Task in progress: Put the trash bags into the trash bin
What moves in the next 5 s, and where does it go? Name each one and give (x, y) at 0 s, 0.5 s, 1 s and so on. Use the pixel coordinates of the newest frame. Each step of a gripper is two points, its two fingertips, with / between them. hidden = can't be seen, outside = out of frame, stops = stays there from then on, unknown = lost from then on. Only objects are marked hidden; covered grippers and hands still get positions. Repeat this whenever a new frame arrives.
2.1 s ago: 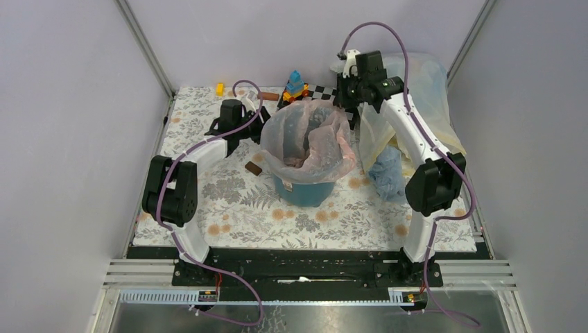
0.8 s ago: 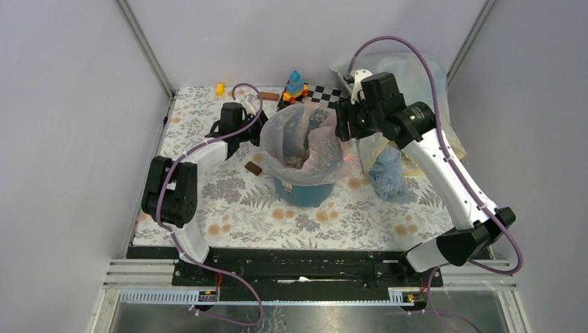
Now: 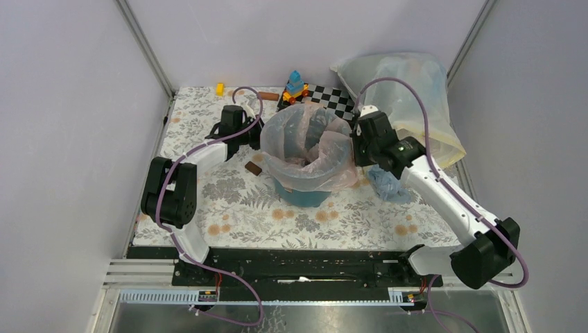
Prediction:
robot's left gripper: (280, 140)/(280, 140) (280, 150)/(280, 150) (278, 152)/(278, 152) (273, 150)/(273, 150) (272, 151)/(272, 151) (273, 156)/(273, 156) (272, 159)/(273, 159) (272, 155)/(272, 155) (272, 157)/(272, 157) stops
robot's right gripper: (356, 157)/(357, 156) (344, 164)/(348, 165) (344, 174)/(355, 176) (359, 160)/(377, 164) (353, 168)/(355, 169) (342, 179)/(342, 179) (342, 175)/(352, 178) (362, 123)/(362, 123) (305, 151)/(305, 151) (307, 166)/(307, 166) (311, 181)/(311, 181)

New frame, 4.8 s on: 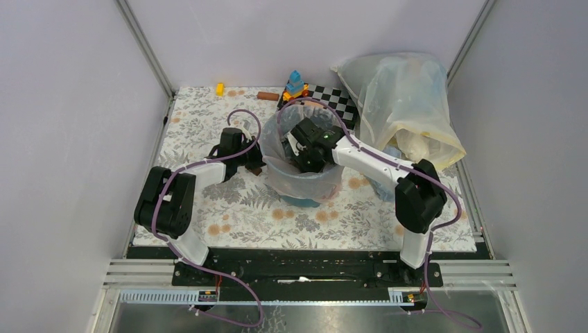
robot's left gripper: (273, 160)/(273, 160) (275, 159)/(275, 159) (276, 157)/(276, 157) (275, 150)/(275, 149) (274, 150)/(275, 150) (273, 152)/(274, 151) (273, 151)/(274, 151) (271, 151)/(273, 150) (270, 151)/(273, 150) (266, 147)/(271, 145) (261, 151)/(270, 147)
robot's right gripper: (311, 178)/(311, 178) (311, 188)/(311, 188) (309, 194)/(309, 194) (312, 199)/(312, 199) (314, 201)/(314, 201) (313, 196)/(315, 194) (310, 182)/(314, 179) (306, 154)/(318, 147) (302, 151)/(320, 142) (318, 133)/(345, 125) (328, 148)/(356, 140)

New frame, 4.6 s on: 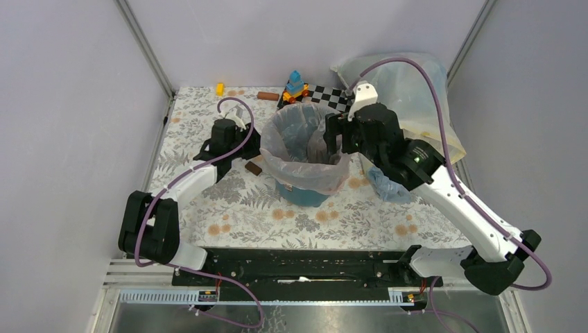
pink translucent trash bag: (305, 148) (305, 148) (306, 148) (307, 148) (308, 148) (308, 148) (303, 143) (297, 136) (292, 132) stops
teal trash bin: (306, 155) (306, 155) (306, 155) (306, 155) (306, 155) (306, 155) (302, 151) (296, 144) (292, 140) stops
robot's left gripper: (265, 147)/(271, 144) (260, 151)/(269, 148) (253, 164)/(267, 157) (241, 170)/(258, 163) (238, 173)/(255, 165) (247, 181)/(264, 175) (241, 184)/(258, 174) (232, 178)/(249, 164) (216, 164)/(234, 150) (207, 159)/(230, 151) (202, 173)/(227, 168)
robot's right gripper: (325, 135)/(352, 128) (328, 152)/(355, 144) (326, 147)/(355, 138) (351, 145)/(383, 140) (367, 179)/(395, 178) (339, 196)/(363, 188) (315, 187)/(337, 178) (327, 169)/(352, 163) (354, 170)/(380, 168) (388, 158)/(413, 163) (383, 164)/(408, 167)

